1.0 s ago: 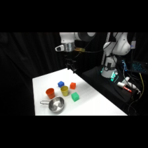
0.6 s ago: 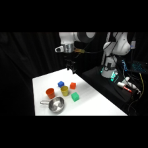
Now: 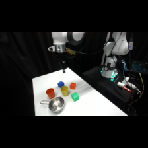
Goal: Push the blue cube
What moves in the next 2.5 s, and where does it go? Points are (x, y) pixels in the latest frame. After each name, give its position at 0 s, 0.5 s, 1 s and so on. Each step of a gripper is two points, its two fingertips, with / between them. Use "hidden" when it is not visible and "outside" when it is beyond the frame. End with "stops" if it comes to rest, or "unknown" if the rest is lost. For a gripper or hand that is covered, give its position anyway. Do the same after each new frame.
black robot gripper: (64, 73)/(62, 69) (59, 70)/(58, 67) (58, 72)/(58, 71) (60, 78)/(60, 77) (61, 82)/(61, 81) (62, 83)/(61, 83)

